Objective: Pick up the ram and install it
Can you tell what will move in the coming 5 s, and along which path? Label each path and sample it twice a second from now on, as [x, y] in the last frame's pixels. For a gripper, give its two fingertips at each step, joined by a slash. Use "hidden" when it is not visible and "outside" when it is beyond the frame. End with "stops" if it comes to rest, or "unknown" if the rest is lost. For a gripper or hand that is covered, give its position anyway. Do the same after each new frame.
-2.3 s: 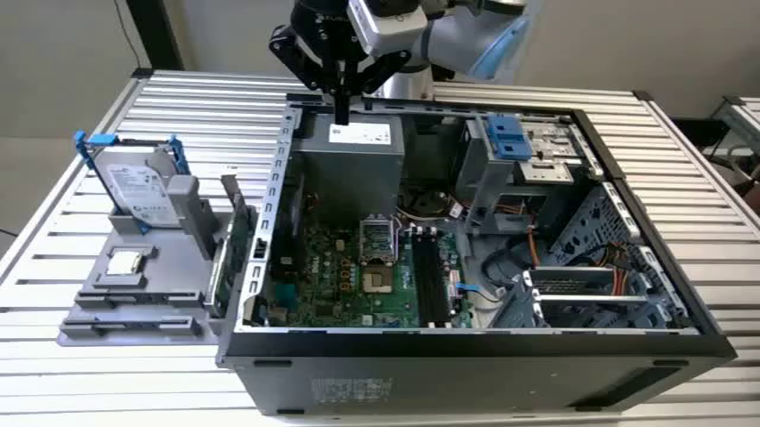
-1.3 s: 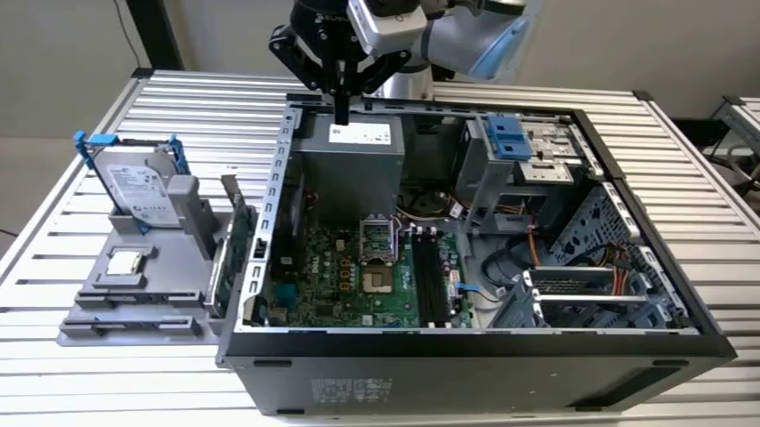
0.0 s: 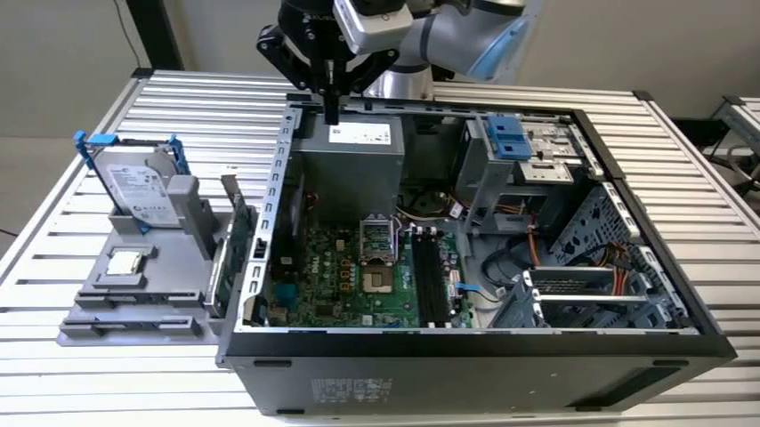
gripper: [333, 120]/[333, 120] [330, 120]/[330, 120] [330, 120]/[330, 120] [330, 120]/[330, 120] [326, 120]/[326, 120] [323, 120]/[323, 120] [315, 120]/[315, 120] [309, 119]/[309, 119] [304, 119]/[304, 119] [300, 119]/[300, 119] [295, 119]/[295, 119]

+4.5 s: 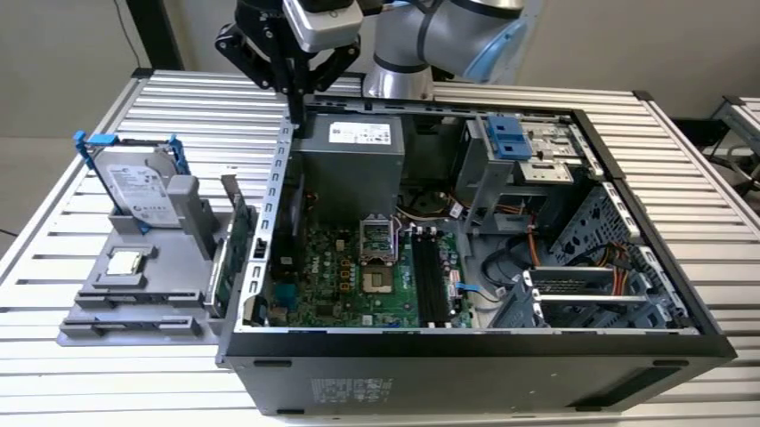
gripper: [300, 119]/[300, 119] [295, 119]/[295, 119] [290, 119]/[290, 119] [283, 119]/[283, 119] [276, 118]/[276, 118] [269, 118]/[269, 118] [263, 118]/[263, 118] [258, 118]/[258, 118] [252, 118]/[252, 118] [246, 118]/[246, 118] [240, 118]/[240, 118]

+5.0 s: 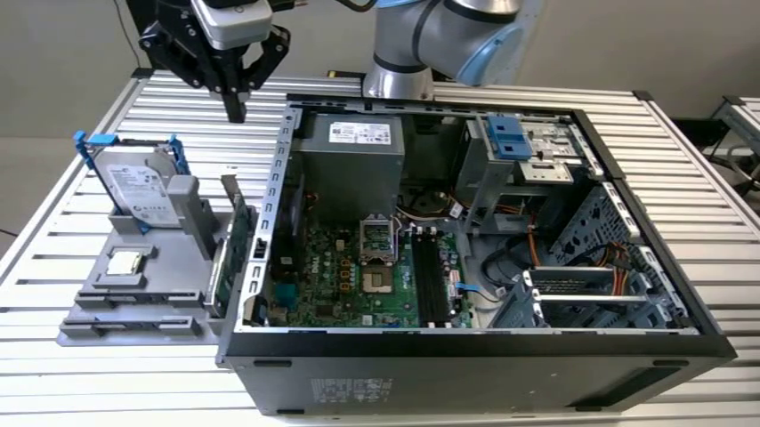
gripper: [240, 118]/[240, 118] [233, 118]/[233, 118] [226, 117]/[226, 117] [220, 117]/[220, 117] [214, 117]/[214, 117] [208, 117]/[208, 117] [201, 117]/[201, 117] [194, 117]/[194, 117] [186, 116]/[186, 116] [179, 116]/[179, 116] [172, 116]/[172, 116]

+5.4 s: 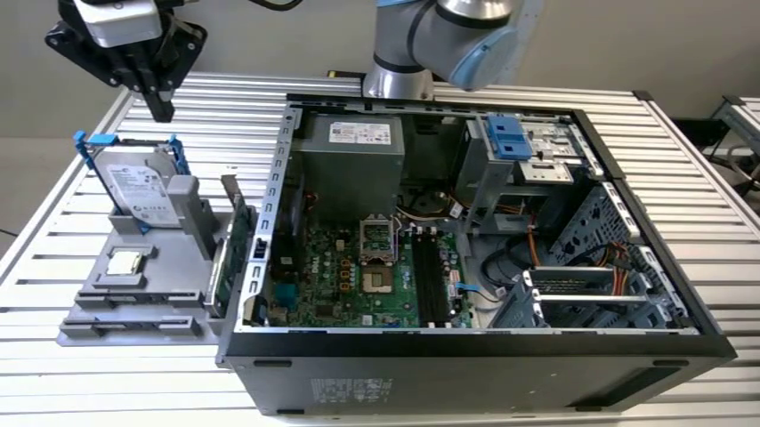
gripper: [166, 116]/[166, 116] [158, 116]/[158, 116] [150, 116]/[150, 116] [142, 116]/[142, 116] [135, 116]/[135, 116] [127, 116]/[127, 116] [120, 116]/[120, 116] [114, 116]/[114, 116] [108, 117]/[108, 117] [102, 117]/[102, 117] [98, 117]/[98, 117]

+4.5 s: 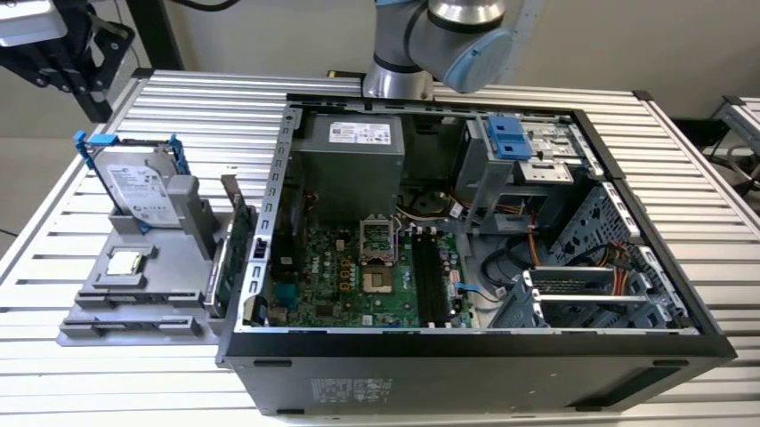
gripper: [102, 117]/[102, 117] [98, 117]/[98, 117] [95, 117]/[95, 117] [91, 117]/[91, 117] [89, 117]/[89, 117] [89, 117]/[89, 117] [87, 120]/[87, 120] [86, 123]/[86, 123] [84, 125]/[84, 125] [83, 128]/[83, 128] [81, 131]/[81, 131]

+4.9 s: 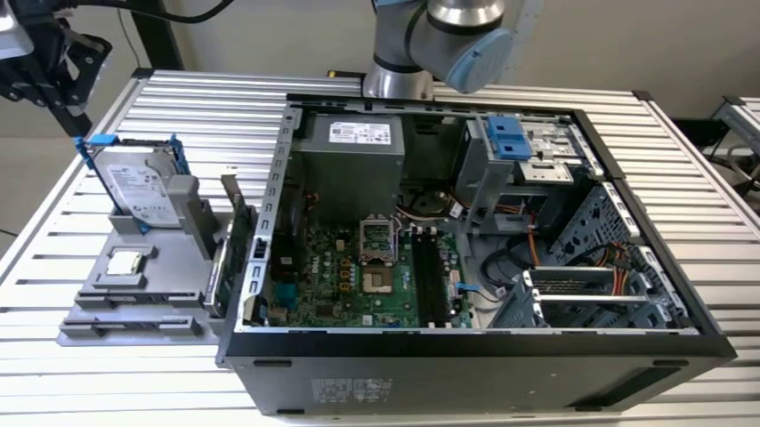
gripper: [81, 131]/[81, 131] [79, 134]/[79, 134] [78, 137]/[78, 137] [75, 140]/[75, 140] [74, 144]/[74, 144] [72, 147]/[72, 147] [70, 150]/[70, 150] [68, 154]/[68, 154] [65, 159]/[65, 159] [63, 164]/[63, 164] [61, 168]/[61, 168]

